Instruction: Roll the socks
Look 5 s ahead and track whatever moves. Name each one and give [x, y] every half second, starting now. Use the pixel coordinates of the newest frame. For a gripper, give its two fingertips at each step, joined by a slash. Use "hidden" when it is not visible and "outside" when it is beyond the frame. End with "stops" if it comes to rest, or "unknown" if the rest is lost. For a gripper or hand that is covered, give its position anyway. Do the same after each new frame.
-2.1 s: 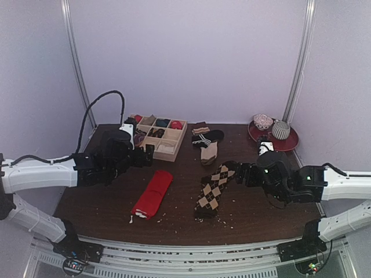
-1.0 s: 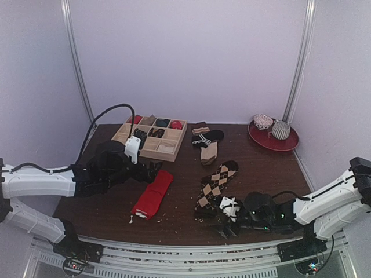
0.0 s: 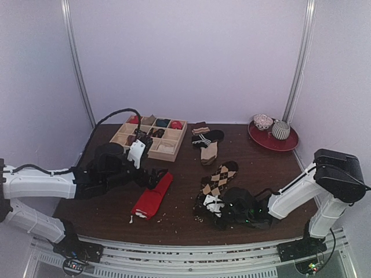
brown argyle socks: [214, 189] [213, 193] [213, 195] [213, 195] [213, 195] [213, 195] [213, 195] [213, 196] [211, 203] [209, 206] [209, 206]
left gripper: [168, 170]/[159, 182] [177, 199]/[170, 195] [188, 221]/[182, 206] [198, 223]/[195, 211] [201, 219]/[199, 216] [200, 218]/[199, 215] [200, 218]/[199, 215] [198, 218]/[197, 215] [193, 218]/[192, 211] [195, 236]/[195, 226] [192, 240]/[194, 228]
right gripper: [206, 219]/[200, 212] [204, 220]/[201, 215] [203, 221]/[202, 217] [204, 221]/[202, 217] [205, 222]/[204, 218] [207, 227]/[203, 220] [214, 235]/[207, 223] [212, 233]/[205, 221] [205, 231]/[204, 226] stops

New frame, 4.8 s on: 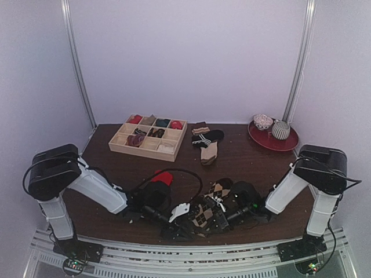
left gripper: [194, 239]/[195, 228] [189, 241]/[194, 229] [196, 234]/[197, 227] [199, 232]/[199, 227] [201, 229]/[200, 225] [200, 228]/[199, 224] [199, 228]/[199, 224] [195, 229]/[197, 223] [187, 228]/[190, 221] [188, 229]/[189, 222] [187, 236]/[189, 227]
right gripper: [205, 232]/[205, 228] [206, 233]/[206, 229] [206, 233]/[206, 229] [207, 232]/[207, 228] [209, 230]/[210, 221] [211, 234]/[209, 221] [210, 240]/[205, 226] [210, 240]/[203, 226] [207, 235]/[201, 225] [198, 232]/[197, 227] [199, 231]/[198, 226]

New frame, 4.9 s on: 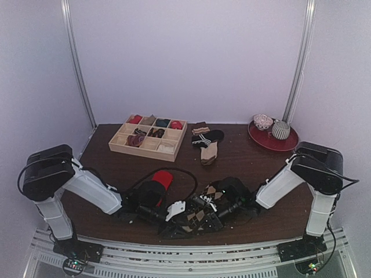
left gripper: [187, 237]/[188, 228] [193, 231]/[193, 225] [195, 227]/[195, 222] [195, 224]/[195, 221] [195, 224]/[194, 221] [188, 221]/[189, 215] [184, 223]/[186, 215] [187, 227]/[187, 220] [190, 224]/[190, 219] stops
right gripper: [199, 231]/[198, 226] [204, 229]/[203, 224] [208, 231]/[208, 222] [211, 235]/[210, 221] [211, 239]/[204, 225] [203, 230]/[199, 222] [197, 226]/[196, 221] [197, 227]/[196, 222] [200, 229]/[201, 220] [206, 234]/[205, 219] [208, 235]/[201, 221]

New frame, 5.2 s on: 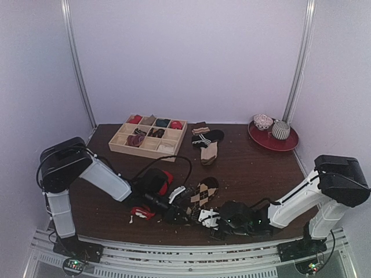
brown argyle socks: [201, 200] [197, 204] [194, 204] [195, 203] [198, 200] [197, 199] [197, 199] [196, 200] [190, 203] [190, 202] [194, 200]
left gripper: [189, 223]/[189, 220] [173, 225]/[175, 218] [179, 226]/[180, 218] [186, 223]/[186, 217] [192, 219]/[191, 215] [189, 217]/[188, 214] [187, 217]/[187, 213] [181, 219]/[182, 213] [175, 221]/[178, 214] [179, 220]/[181, 215] [186, 216]/[186, 212]
right gripper: [208, 235]/[199, 220] [196, 225]/[195, 220] [195, 224]/[194, 219] [199, 223]/[199, 217] [206, 222]/[207, 213] [205, 228]/[202, 215] [205, 229]/[197, 216] [201, 223]/[194, 214] [189, 218]/[189, 214] [188, 218]/[188, 214] [194, 219]/[194, 213]

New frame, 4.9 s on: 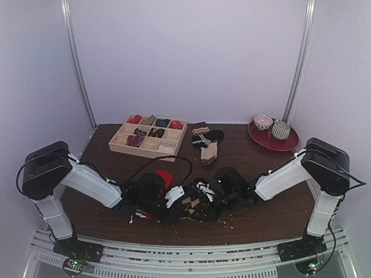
brown argyle socks: [194, 200] [196, 199] [196, 199] [196, 199] [194, 199] [194, 197] [195, 197] [199, 196] stops
left gripper: [186, 216]/[186, 212] [188, 214]/[188, 210] [188, 214]/[188, 211] [184, 213]/[186, 209] [176, 205]/[183, 201] [182, 213]/[185, 208] [188, 210]/[188, 207] [192, 209]/[192, 206] [192, 209]/[192, 206] [191, 209]/[192, 206] [185, 210]/[189, 206]
right gripper: [193, 218]/[194, 213] [200, 226]/[200, 214] [203, 228]/[199, 214] [202, 223]/[197, 212] [195, 214]/[195, 209] [192, 213]/[192, 209] [195, 214]/[196, 208] [207, 218]/[210, 202] [207, 224]/[203, 210] [206, 221]/[200, 208] [201, 212]/[199, 206]

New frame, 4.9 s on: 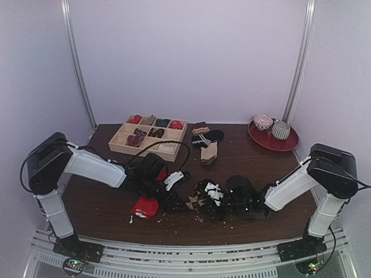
left gripper: [185, 211]/[188, 207] [187, 207]/[191, 203] [189, 208]/[191, 204] [191, 208]/[192, 204] [191, 209]/[192, 205] [191, 210]/[192, 206] [190, 209]/[192, 205] [183, 202]/[190, 198] [184, 211]/[189, 203] [189, 220]/[190, 209] [193, 212]/[194, 205]
right gripper: [203, 213]/[201, 206] [196, 212]/[196, 207] [197, 213]/[197, 208] [198, 213]/[199, 208] [202, 217]/[203, 207] [207, 220]/[205, 205] [204, 218]/[200, 207] [199, 214]/[199, 207] [198, 212]/[199, 207] [198, 211]/[199, 207] [200, 210]/[202, 205]

